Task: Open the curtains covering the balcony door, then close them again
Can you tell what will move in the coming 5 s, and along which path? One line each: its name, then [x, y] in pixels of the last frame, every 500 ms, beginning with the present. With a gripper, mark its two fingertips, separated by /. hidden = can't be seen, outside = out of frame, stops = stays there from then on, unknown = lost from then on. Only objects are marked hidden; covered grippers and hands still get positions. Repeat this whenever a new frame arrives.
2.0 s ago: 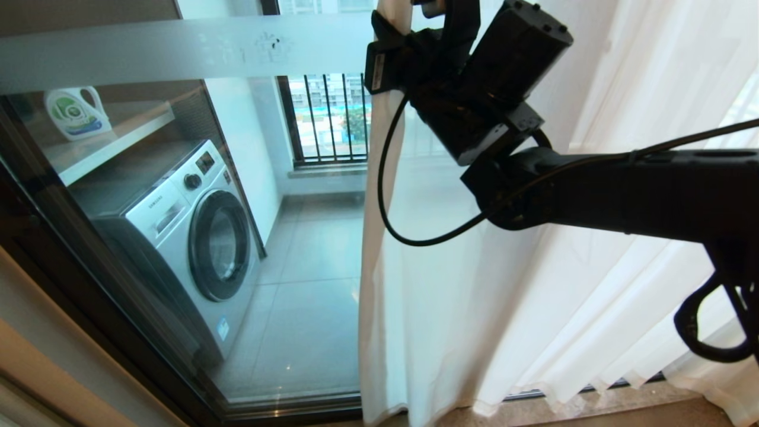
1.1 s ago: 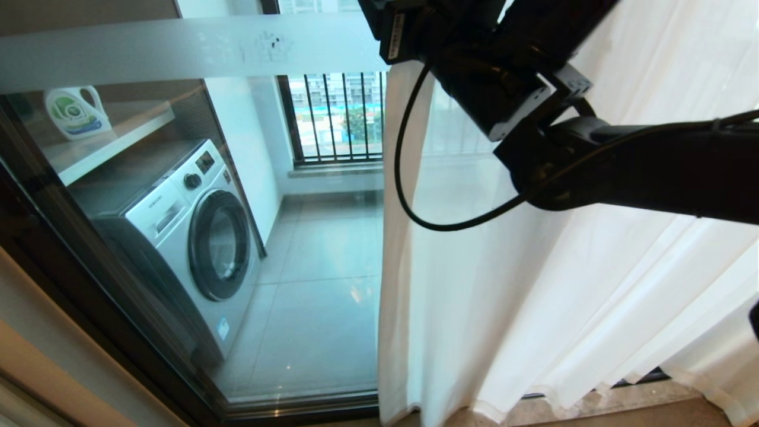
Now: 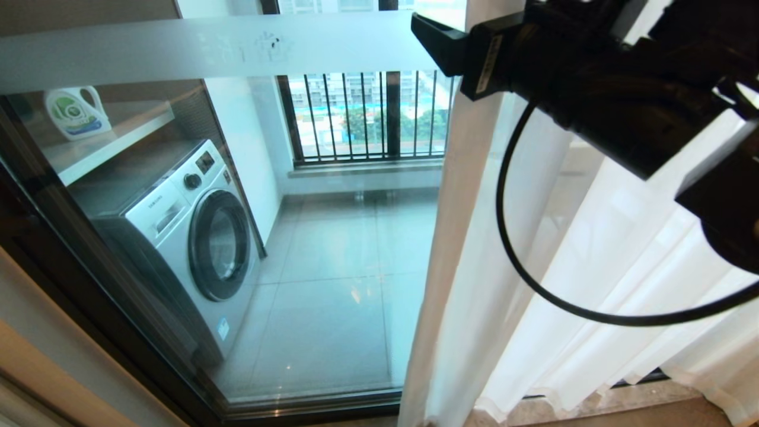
white sheer curtain: [589, 208] [595, 208] [600, 208] [605, 209] stops
right black gripper: [414, 17]/[434, 12] [447, 14]/[480, 8] [481, 11]/[526, 3] [524, 25]/[577, 13] [606, 106]/[647, 80] [683, 181]/[713, 142] outside outside outside outside outside

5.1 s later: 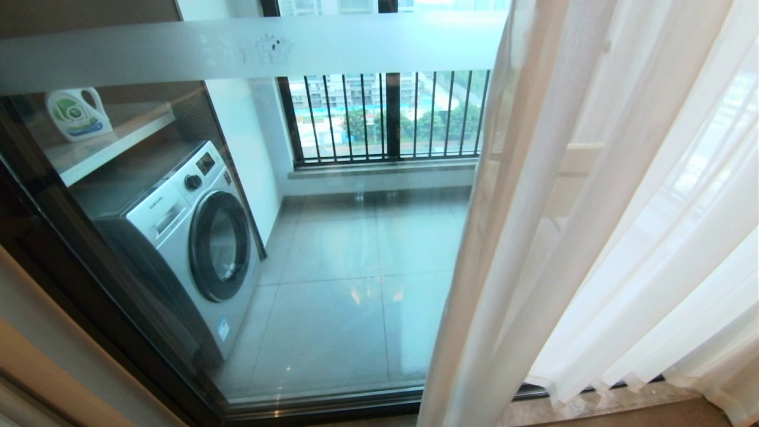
white sheer curtain: [607, 209] [608, 209] [607, 209] [605, 209] [605, 209] [609, 210] [626, 213] [651, 230] [668, 250] stops
white sheer curtain: [21, 407] [21, 407] [21, 407] [21, 407] [21, 407] [22, 406] [24, 404] [29, 397] [35, 391] stops

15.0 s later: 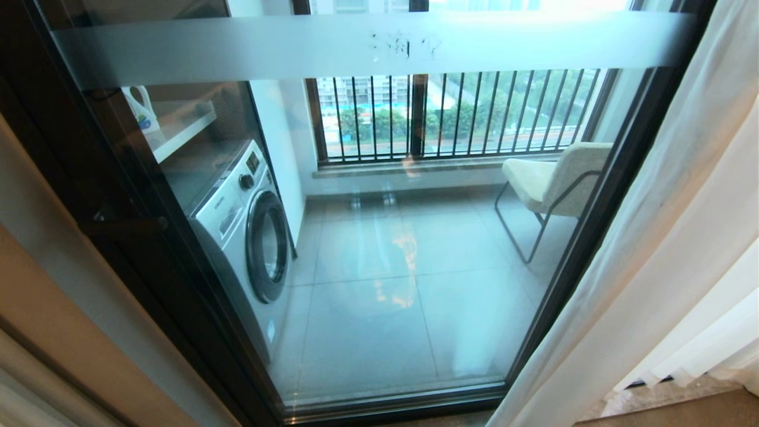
white sheer curtain: [36, 390] [38, 388] [44, 382] [51, 374] [59, 365] [76, 343] [85, 323] [91, 302] [98, 290] stops
left black gripper: outside outside outside outside outside outside [17, 132]/[12, 123] [75, 127]/[70, 120] [98, 133]/[93, 125] [104, 145]/[100, 136] [104, 155]/[100, 147]

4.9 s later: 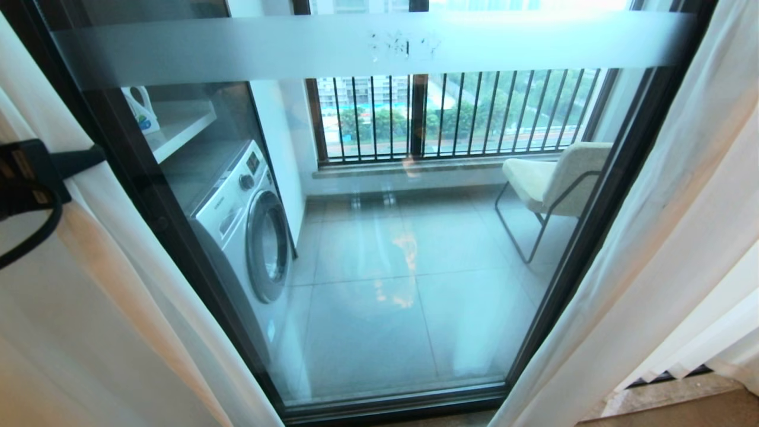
white sheer curtain: [670, 253] [670, 253] [671, 252] [664, 242] [643, 215] [600, 203] [554, 195] [512, 191] [483, 190] [472, 190] [470, 190]

